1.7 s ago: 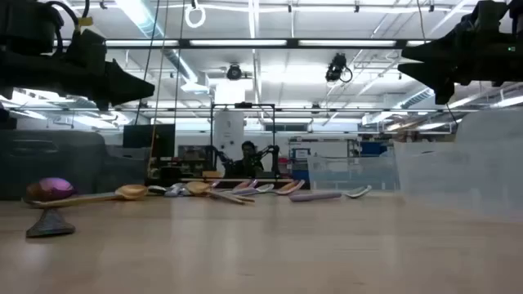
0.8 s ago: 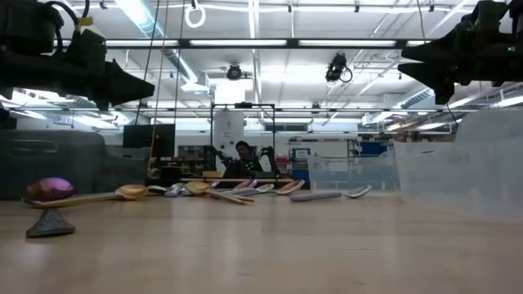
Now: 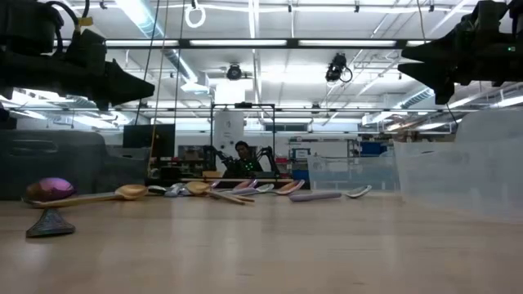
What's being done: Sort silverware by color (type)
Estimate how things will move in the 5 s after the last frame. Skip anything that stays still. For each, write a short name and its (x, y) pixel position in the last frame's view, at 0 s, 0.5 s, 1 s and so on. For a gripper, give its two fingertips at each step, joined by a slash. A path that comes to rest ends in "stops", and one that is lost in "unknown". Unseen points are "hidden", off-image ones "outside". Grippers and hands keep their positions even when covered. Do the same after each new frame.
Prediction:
robot's left gripper: (153, 94)/(155, 90) (153, 94)/(155, 90) (153, 94)/(155, 90) (153, 88)/(155, 78) (152, 86)/(154, 76) (149, 69)/(151, 59) (157, 60)/(159, 50) (183, 66)/(185, 57) stops
robot's right gripper: (400, 56)/(397, 69) (400, 56)/(397, 69) (400, 56)/(397, 69) (400, 56)/(397, 69) (400, 56)/(397, 69) (401, 50)/(397, 63) (401, 43)/(398, 59) (369, 76)/(371, 88) (327, 78)/(332, 86) (299, 80)/(306, 87) (271, 99)/(279, 105)

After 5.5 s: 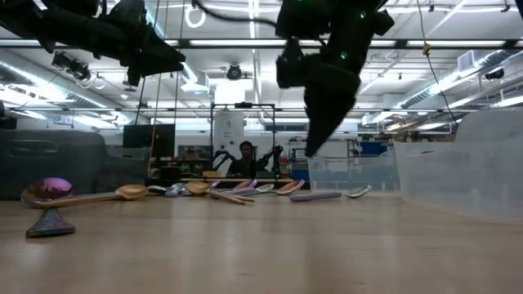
steel spoon with gray handle: (330, 195) (330, 195) (325, 176) (320, 157) (326, 139) (339, 130) (353, 160) (359, 179) (359, 185) stops
robot's right gripper: (311, 158)/(311, 158) (332, 184)/(327, 180) (336, 202)/(333, 200) (323, 176)/(322, 174) (318, 116)/(318, 116) (342, 132)/(344, 131) (352, 164)/(355, 163) (357, 178)/(361, 177) (356, 178)/(362, 177) (343, 161)/(351, 161) (295, 116)/(302, 117)

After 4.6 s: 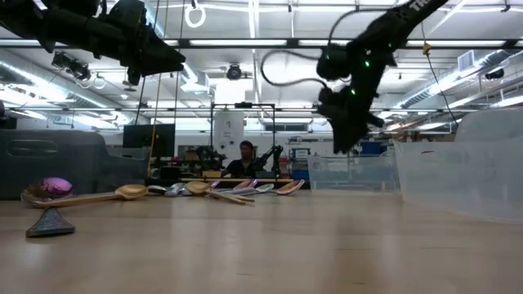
iridescent metal spoon: (268, 189) (268, 189) (268, 189) (268, 189) (269, 189) (271, 190) (276, 190) (282, 189) (289, 186) (296, 184) (292, 165)
wooden spoon: (221, 194) (221, 194) (221, 194) (221, 194) (221, 194) (219, 194) (211, 193) stops
robot's left gripper: (183, 67)/(185, 60) (181, 67)/(183, 60) (181, 66)/(183, 59) (181, 68)/(183, 61) (181, 66)/(183, 60) (181, 67)/(183, 60) (181, 67)/(183, 60) (181, 67)/(183, 60) (181, 67)/(183, 60) (181, 67)/(183, 60) (177, 77)/(175, 71)
robot's right gripper: (334, 151)/(342, 151) (280, 106)/(286, 109) (244, 137)/(250, 138) (270, 169)/(270, 166) (256, 186)/(255, 183) (264, 193)/(264, 191) (265, 186)/(265, 186) (262, 184)/(263, 183) (265, 195)/(266, 193) (281, 192)/(281, 191) (274, 160)/(274, 160)

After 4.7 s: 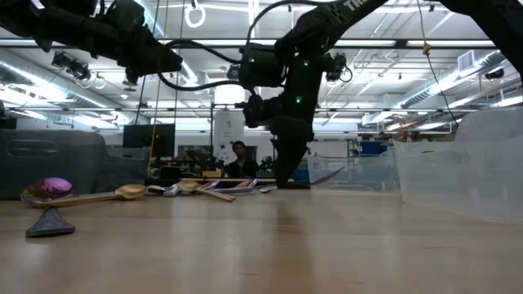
iridescent metal spoon: (298, 183) (288, 152) (277, 122) (270, 103) (263, 92) (252, 85) (238, 80) (185, 88) (104, 103) (78, 115) (73, 121)
robot's left gripper: (181, 68)/(182, 61) (175, 79)/(172, 74) (184, 79)/(182, 79) (211, 84)/(209, 92) (221, 93)/(218, 105) (219, 100)/(219, 101) (208, 103)/(208, 104) (134, 108)/(135, 108) (64, 112)/(65, 111) (25, 125)/(26, 125) (24, 124)/(25, 124)
robot's right gripper: (282, 184)/(282, 184) (274, 138)/(275, 138) (266, 112)/(266, 112) (262, 102)/(262, 104) (254, 87)/(255, 89) (253, 85)/(255, 89) (257, 63)/(261, 77) (256, 39)/(261, 46) (255, 53)/(259, 59) (253, 63)/(258, 68) (253, 63)/(258, 68)

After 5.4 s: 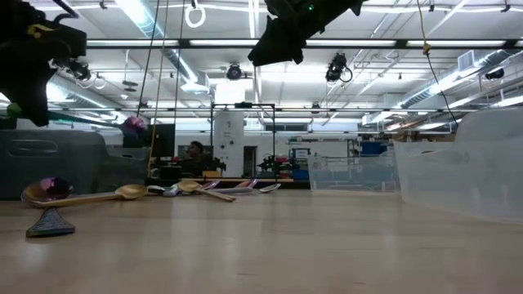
iridescent metal spoon: (83, 121) (92, 134) (95, 167) hidden hidden hidden hidden hidden hidden hidden hidden
gray plastic bin: (70, 166) (74, 166) (83, 166) stops
wooden spoon: (95, 198) (95, 198) (95, 198) (112, 200) stops
robot's left gripper: (43, 124)/(44, 124) (53, 136)/(55, 136) (51, 141)/(57, 144) (127, 110)/(133, 108) (153, 128)/(159, 130) (178, 128)/(183, 130) (183, 136)/(188, 139) (201, 151)/(206, 153) (201, 156)/(206, 157) (224, 142)/(230, 143) (252, 158)/(258, 159)
robot's right gripper: (250, 57)/(254, 63) (250, 57)/(253, 62) (250, 57)/(254, 63) (258, 66)/(261, 72) (273, 86)/(276, 91) (292, 93)/(296, 96) (311, 90)/(313, 90) (328, 75)/(331, 77) (330, 64)/(333, 67) (324, 57)/(327, 61) (324, 56)/(327, 60)

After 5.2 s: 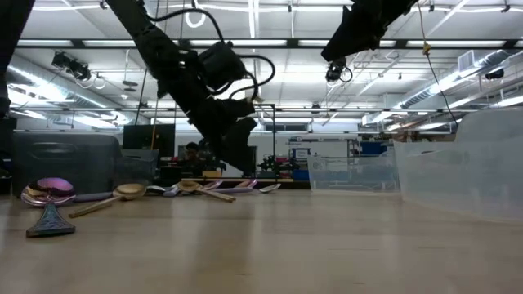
steel spoon with gray handle: (246, 189) (246, 189) (252, 190) (257, 189) (291, 136) (320, 102) (333, 83) (339, 71) (341, 73) (342, 75) (343, 82)
robot's left gripper: (248, 170)/(254, 170) (244, 189)/(249, 190) (238, 194)/(242, 196) (243, 188)/(244, 189) (280, 133)/(280, 135) (305, 95)/(303, 100) (318, 77)/(315, 83) (325, 61)/(322, 67) (327, 53)/(322, 69) (317, 62)/(310, 82) (305, 82)/(299, 100)
robot's right gripper: (323, 56)/(327, 60) (322, 54)/(325, 57) (321, 53)/(324, 57) (324, 55)/(327, 59) (340, 71)/(343, 73) (339, 68)/(342, 73) (328, 79)/(330, 84) (327, 81)/(328, 83) (330, 85)/(331, 86) (333, 87)/(333, 88) (335, 96)/(336, 96)

